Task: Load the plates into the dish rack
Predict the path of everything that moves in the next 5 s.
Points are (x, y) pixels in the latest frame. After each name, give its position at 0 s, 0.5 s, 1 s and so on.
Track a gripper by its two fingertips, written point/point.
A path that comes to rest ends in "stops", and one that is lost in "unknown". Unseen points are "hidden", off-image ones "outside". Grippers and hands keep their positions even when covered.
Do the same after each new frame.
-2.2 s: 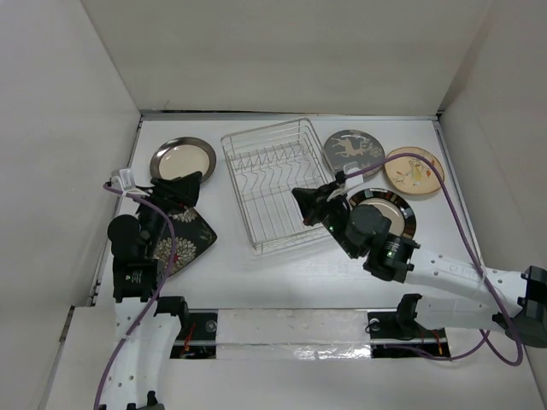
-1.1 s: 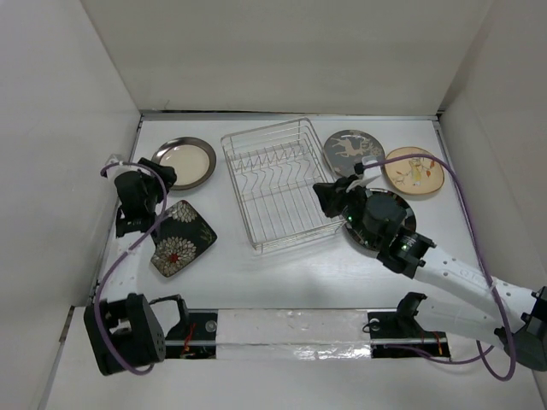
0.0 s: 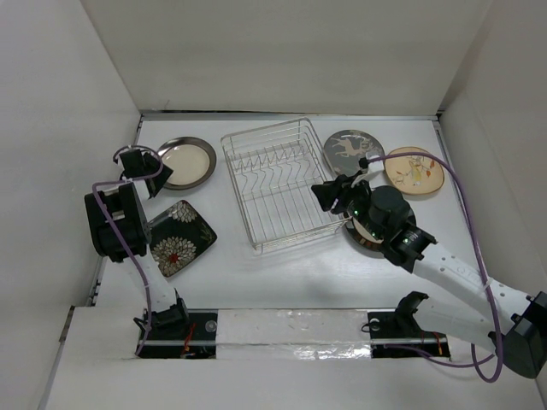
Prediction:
cream plate with metallic rim: (183, 162) (190, 159) (176, 154) (180, 137) (214, 145) (240, 178) (247, 192) (258, 185) (272, 158) (264, 147) (255, 150)
robot's left gripper: (162, 182)/(170, 170) (166, 174)/(168, 172) (144, 153)/(146, 151) (140, 140)/(141, 138) (186, 155)/(187, 153) (205, 162)/(206, 162) (210, 168)/(211, 168) (201, 162)/(206, 162) (224, 171)/(225, 171) (235, 193)/(237, 194) (220, 191)/(222, 192)
robot's right gripper: (312, 185)/(321, 182) (311, 186)/(321, 183) (309, 187)/(318, 184) (302, 180)/(302, 180) (267, 157)/(288, 149) (260, 161)/(278, 153) (262, 172)/(262, 172) (282, 175)/(282, 175) (295, 134)/(295, 134) (280, 136)/(280, 136) (266, 139)/(266, 139)

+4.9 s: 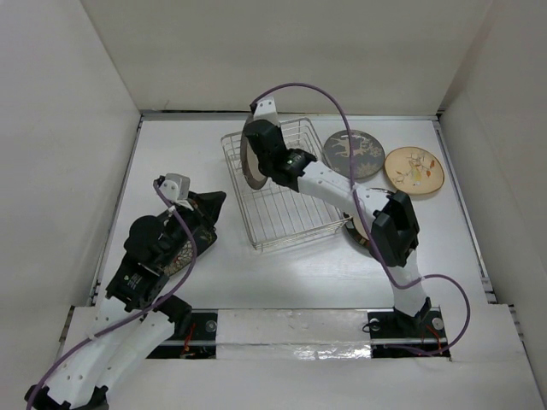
cream plate with metallic rim: (255, 150) hidden hidden hidden (245, 162) stops
tan plate with bird pattern: (414, 170) (414, 170) (414, 170) (414, 170) (414, 170) (414, 170) (414, 170) (414, 170) (414, 168) (415, 167) (409, 145)
robot's left gripper: (223, 192)/(225, 193) (218, 189)/(221, 190) (216, 189)/(219, 189) (206, 187)/(214, 188) (205, 186)/(214, 187) (211, 187)/(220, 188) stops
robot's right gripper: (271, 137)/(271, 137) (257, 143)/(257, 143) (252, 150)/(255, 149) (244, 154)/(261, 149) (270, 154)/(270, 154) (336, 158)/(336, 158) (410, 174)/(419, 187) (422, 186)/(426, 199) (421, 179)/(423, 189) (423, 187)/(423, 187) (432, 166)/(432, 166)

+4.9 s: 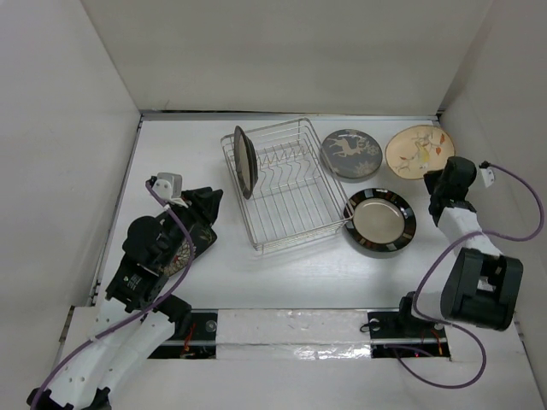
tan plate with bird pattern: (420, 152) (368, 114) (291, 138) (274, 144) (269, 145) (262, 150) hidden hidden (257, 162) stops
robot's left gripper: (212, 187)/(221, 189) (214, 187)/(223, 190) (215, 188)/(224, 190) (216, 189)/(226, 191) stops
robot's right gripper: (431, 172)/(431, 172) (389, 129)/(389, 129) (315, 135)/(315, 135) (293, 141)/(293, 141) (293, 140)/(293, 140) (283, 147)/(283, 147) (272, 154)/(273, 154) (256, 160)/(261, 160) (303, 155)/(304, 155) (369, 153)/(379, 158) (369, 167)/(377, 174)

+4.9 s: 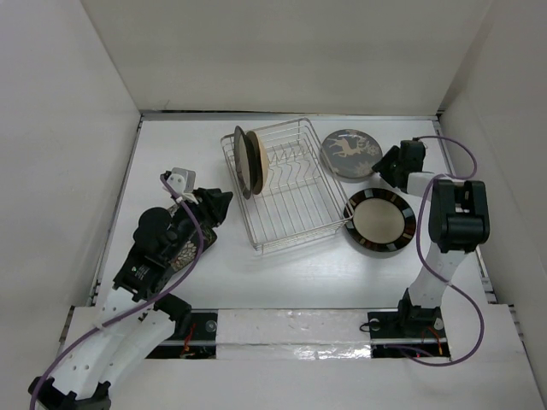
gray plate with deer pattern: (351, 154) (350, 153) (362, 155) (339, 123) (299, 140) (285, 140) (280, 141) (276, 145) (275, 141) (273, 140) (268, 139)
robot's right gripper: (373, 167)/(381, 175) (370, 165)/(371, 166) (383, 163)/(383, 163) (378, 124)/(378, 124) (315, 141)/(315, 141) (305, 136)/(305, 136) (301, 132)/(301, 132) (294, 139)/(294, 139) (294, 135)/(294, 135) (291, 135)/(291, 135) (288, 135)/(288, 135)

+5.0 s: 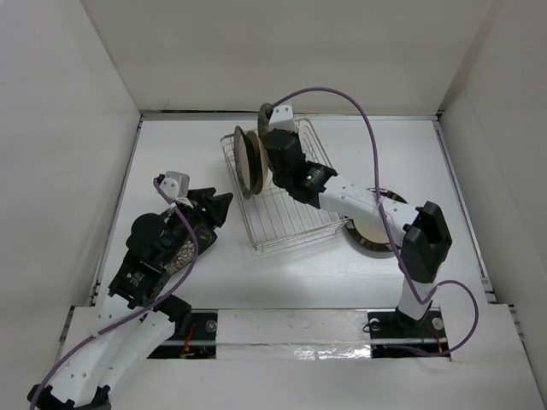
gray plate with deer pattern: (268, 139) (265, 148) (265, 152) (267, 157) stops
cream plate with dark striped rim: (380, 220) (380, 220) (380, 220) (380, 220) (380, 220) (380, 220) (378, 218) (376, 210) (387, 201) (377, 157) (332, 131)
robot's right gripper: (288, 135)/(288, 135) (280, 146)/(280, 146) (279, 147)/(279, 147) (270, 150)/(277, 150) (327, 154)/(327, 154) (399, 220)/(413, 236) (407, 228)/(417, 245) (398, 220)/(401, 224) (410, 211)/(410, 211) (432, 185)/(432, 185) (363, 122)/(363, 122)

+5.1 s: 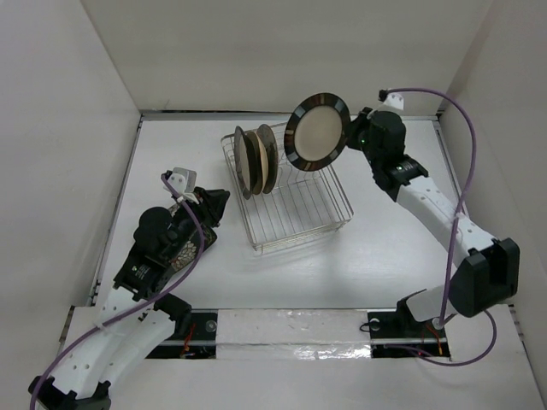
cream plate with dark striped rim: (317, 132) (299, 139) (287, 145) (278, 151) (275, 155) stops
black square floral plate: (177, 238) (177, 238) (177, 238) (177, 238) (177, 238) (177, 238) (177, 238) (177, 238) (177, 238) (173, 242) (162, 254)
robot's left gripper: (225, 190)/(229, 191) (225, 190)/(230, 191) (226, 190)/(230, 192) (226, 190)/(231, 192) (225, 190)/(231, 192) (219, 188)/(222, 189) (166, 188)/(169, 188) (163, 190)/(168, 190) (175, 188)/(181, 189) (182, 188)/(187, 189) (181, 189)/(187, 189)
robot's right gripper: (348, 124)/(348, 124) (322, 126)/(322, 126) (304, 129)/(304, 129) (288, 134)/(288, 134) (280, 136)/(283, 135) (280, 140)/(281, 140) (204, 206)/(204, 206) (180, 223)/(192, 213) (196, 225)/(210, 216) (189, 234)/(198, 227) (185, 236)/(185, 236)

